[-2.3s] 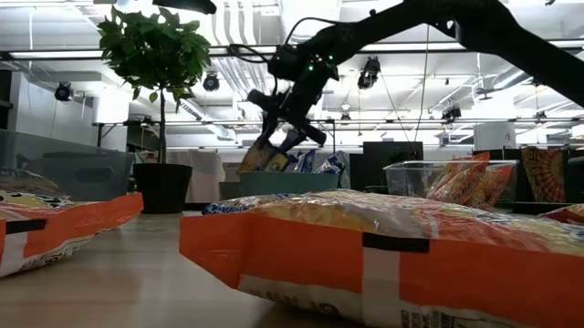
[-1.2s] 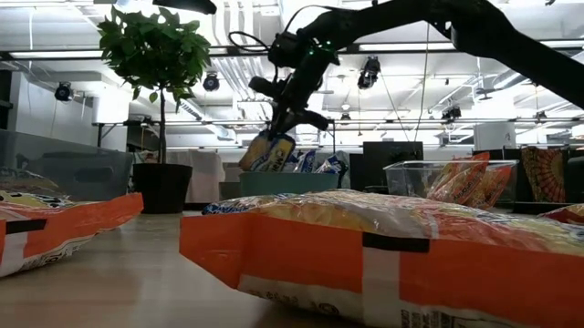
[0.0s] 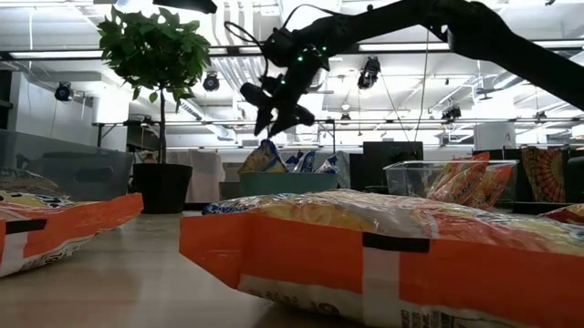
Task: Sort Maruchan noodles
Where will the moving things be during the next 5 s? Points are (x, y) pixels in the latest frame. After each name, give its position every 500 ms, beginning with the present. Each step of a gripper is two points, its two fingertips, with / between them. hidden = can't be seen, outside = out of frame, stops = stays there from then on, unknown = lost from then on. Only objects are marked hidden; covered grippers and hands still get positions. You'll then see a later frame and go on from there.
blue and yellow noodle packet: (263, 162) (263, 176) stops
dark red roast beef noodle packet: hidden hidden hidden hidden hidden hidden hidden hidden hidden (346, 183) (326, 146)
robot's left gripper: (210, 10)/(216, 10) (210, 12)/(215, 12) (210, 12)/(215, 12) (210, 12)/(215, 12) (215, 16)/(219, 16) (217, 19)/(223, 16) (225, 22)/(232, 16) (226, 21)/(234, 15) (230, 22)/(238, 16) (235, 25)/(243, 19) (282, 50)/(288, 44)
robot's right gripper: (256, 133)/(266, 136) (250, 172)/(250, 172) (251, 186)/(251, 186) (276, 130)/(276, 130) (304, 116)/(304, 116) (341, 167)/(343, 167) (336, 175)/(342, 167) (333, 183)/(341, 177) (341, 217)/(346, 211) (333, 173)/(334, 173) (320, 119)/(320, 119)

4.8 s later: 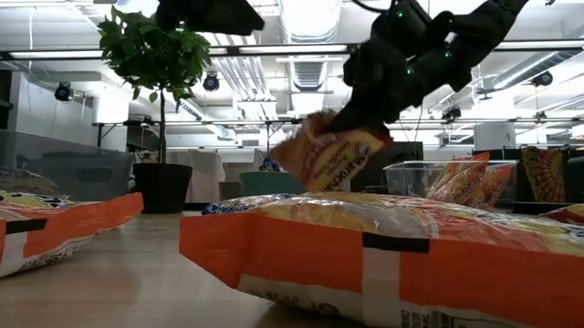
dark red roast beef noodle packet: (330, 152) (321, 139) (320, 138) (319, 136) (260, 105) (200, 75) (132, 55) (64, 67) (48, 109) (50, 143) (50, 159)
translucent gray bin: (53, 177) (53, 177) (53, 177) (53, 177) (53, 177) (53, 177) (53, 177) (53, 177) (57, 178) (69, 181) (75, 182)
robot's left gripper: (253, 30)/(262, 25) (289, 86)/(296, 84) (293, 117)/(305, 117) (297, 126)/(305, 127) (299, 124)/(301, 124) (251, 64)/(252, 61) (105, 33)/(107, 31) (59, 53)/(62, 52) (19, 95)/(22, 96) (55, 124)/(66, 123) (58, 127)/(76, 125)
robot's right gripper: (324, 133)/(324, 133) (319, 115)/(319, 116) (319, 115)/(319, 116) (316, 111)/(316, 111) (318, 82)/(318, 101) (356, 22)/(353, 46) (356, 28)/(353, 49) stops

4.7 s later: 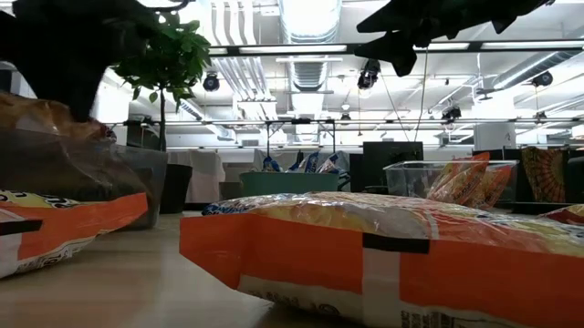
dark red roast beef noodle packet: (50, 153) (50, 162) (50, 162) (50, 177) (50, 177) (50, 178) (52, 181) (54, 185) (58, 186) stops
robot's left gripper: (62, 124)/(78, 122) (28, 128)/(46, 132) (76, 93)/(84, 90) (2, 181)/(3, 185) (104, 155)/(106, 156) (87, 166)/(86, 168) (21, 179)/(15, 181) (43, 154)/(40, 155) (136, 96)/(135, 96) (245, 3)/(244, 3) (248, 13)/(248, 14)
robot's right gripper: (357, 30)/(354, 51) (357, 31)/(354, 51) (357, 30)/(354, 51) (357, 30)/(354, 51) (357, 30)/(354, 51) (357, 30)/(354, 51) (357, 30)/(354, 51) (357, 30)/(354, 51) (365, 39)/(364, 65) (364, 48)/(363, 79) (323, 115)/(323, 140)

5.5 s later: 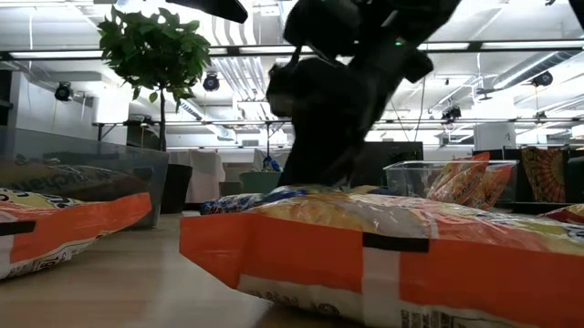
blue and yellow noodle packet: (292, 209) (294, 208) (294, 208) (294, 208) (293, 206) (290, 201) (287, 195) (284, 190) (278, 146) (284, 139) (288, 144)
robot's left gripper: (245, 15)/(245, 17) (248, 41)/(248, 41) (261, 149)/(261, 150) (259, 186)/(259, 187) (255, 210)/(254, 212) (265, 211)/(265, 213) (267, 210)/(267, 212) (255, 173)/(256, 174) (249, 70)/(249, 69) (231, 56)/(232, 56) (230, 61)/(230, 61)
robot's right gripper: (280, 207)/(285, 215) (303, 157)/(309, 160) (363, 152)/(372, 162) (343, 171)/(363, 196) (307, 186)/(326, 218) (287, 171)/(298, 197) (284, 181)/(289, 193) (285, 176)/(285, 177) (281, 129)/(281, 130) (289, 105)/(289, 105) (286, 144)/(287, 144)

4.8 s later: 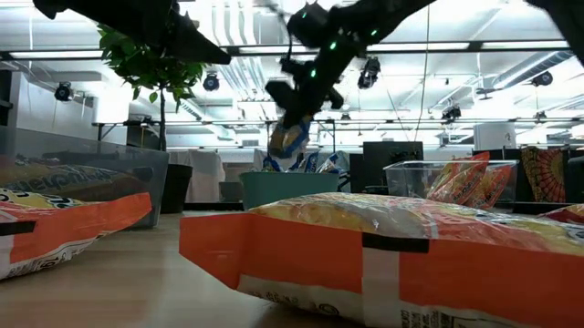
blue and yellow noodle packet: (289, 139) (286, 150) (283, 161) (280, 171) (279, 172) (281, 180) stops
robot's left gripper: (230, 61)/(230, 61) (230, 61)/(230, 61) (230, 61)/(230, 61) (230, 61)/(230, 60) (230, 61)/(230, 60) (231, 54)/(231, 54) stops
robot's right gripper: (287, 125)/(287, 125) (277, 166)/(277, 166) (272, 184)/(273, 184) (276, 165)/(283, 162) (262, 140)/(265, 140) (270, 181)/(270, 181) (280, 146)/(280, 146) (298, 181)/(298, 181) (309, 139)/(309, 139) (332, 135)/(332, 135) (334, 163)/(334, 163)

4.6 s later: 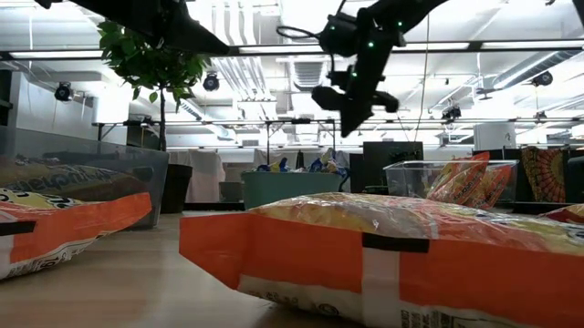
orange noodle packet: (401, 261) (401, 261) (401, 261) (401, 261) (393, 254) (371, 238) (349, 222) (337, 212) stops
robot's left gripper: (228, 52)/(229, 51) (229, 51)/(229, 51) (229, 51)/(229, 50) (231, 43)/(231, 43) (231, 35)/(231, 34) (232, 30)/(232, 29) (233, 26)/(233, 24) (235, 28)/(235, 27) (273, 77)/(272, 77) (299, 163)/(299, 164) (302, 163)/(302, 164)
robot's right gripper: (344, 136)/(344, 136) (331, 168)/(331, 168) (327, 187)/(327, 187) (328, 147)/(329, 147) (337, 97)/(337, 97) (508, 163)/(508, 163) (366, 225)/(366, 225) (380, 161)/(380, 161) (393, 174)/(393, 174) (400, 186)/(400, 186) (402, 196)/(403, 196)

